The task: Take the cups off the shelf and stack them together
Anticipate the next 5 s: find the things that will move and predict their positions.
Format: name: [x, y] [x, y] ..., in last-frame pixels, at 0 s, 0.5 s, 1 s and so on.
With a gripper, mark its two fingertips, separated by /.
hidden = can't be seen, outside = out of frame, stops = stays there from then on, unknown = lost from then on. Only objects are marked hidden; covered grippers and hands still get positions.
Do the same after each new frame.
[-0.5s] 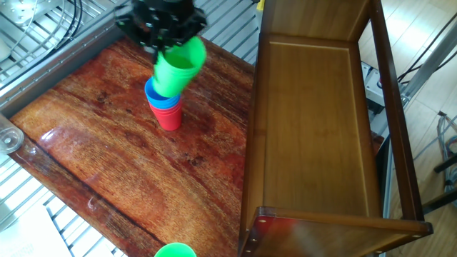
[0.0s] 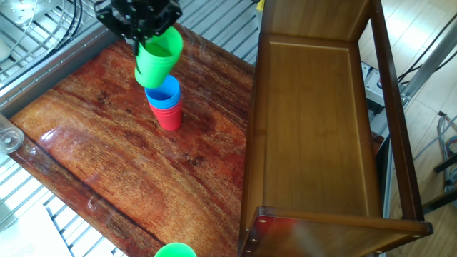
green plastic cup stack: [158, 57] [162, 54] [166, 50] [169, 48] [167, 55] [165, 61] [164, 67] [167, 71] [166, 71] [163, 80] [162, 86]
gripper: [139, 48]/[138, 48] [139, 47]/[138, 47] [153, 39]/[152, 39] [150, 42]/[150, 42] [141, 52]/[140, 52] [142, 56]/[142, 56] [147, 60]/[146, 60] [151, 63]/[150, 63] [152, 64]/[145, 64] [154, 63]/[142, 64] [154, 55]/[154, 55]

